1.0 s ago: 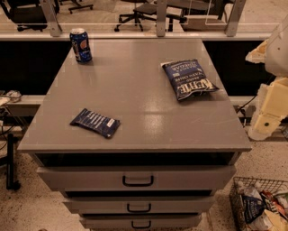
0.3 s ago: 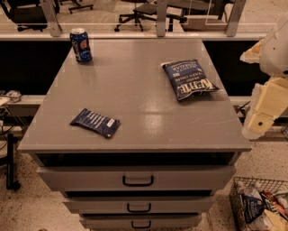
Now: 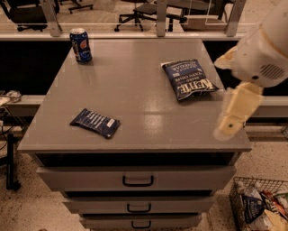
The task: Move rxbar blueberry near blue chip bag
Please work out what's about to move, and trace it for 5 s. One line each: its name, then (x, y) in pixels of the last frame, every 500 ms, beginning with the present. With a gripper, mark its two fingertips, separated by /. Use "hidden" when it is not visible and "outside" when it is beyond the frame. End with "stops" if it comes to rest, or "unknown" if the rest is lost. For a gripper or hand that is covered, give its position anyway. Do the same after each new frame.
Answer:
robot gripper: (220, 136)/(216, 64) (169, 141)/(166, 74) (138, 143)/(140, 77) (114, 145)/(119, 80) (90, 146)/(98, 83) (62, 148)/(77, 89) (63, 147)/(80, 93) (73, 143)/(90, 96) (81, 140)/(96, 99) (83, 137)/(96, 100) (86, 130)/(94, 105)

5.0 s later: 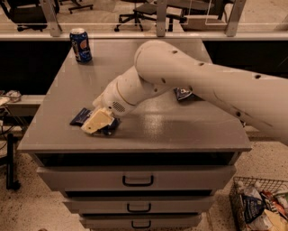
dark blue snack bar: (95, 121) (95, 120) (93, 106) (92, 93) (96, 92) (132, 87) (175, 87) (201, 93) (218, 98) (218, 103) (212, 106)
robot gripper: (86, 130)/(94, 105) (87, 126)/(92, 109) (85, 113)/(89, 96) (84, 101)/(87, 81) (87, 101)/(90, 80) (124, 95)/(126, 74) (168, 94)/(168, 73) (195, 100)/(195, 80) (213, 105)/(213, 85) (212, 110)/(212, 91) (208, 114)/(208, 85)

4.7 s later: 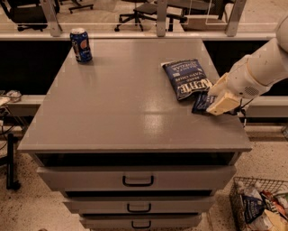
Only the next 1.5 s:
dark blue snack bar: (216, 104) (210, 107) (208, 108) (207, 107)
robot gripper: (210, 111)/(210, 93) (207, 116)/(207, 80) (212, 115)/(214, 64) (217, 113)/(222, 53)

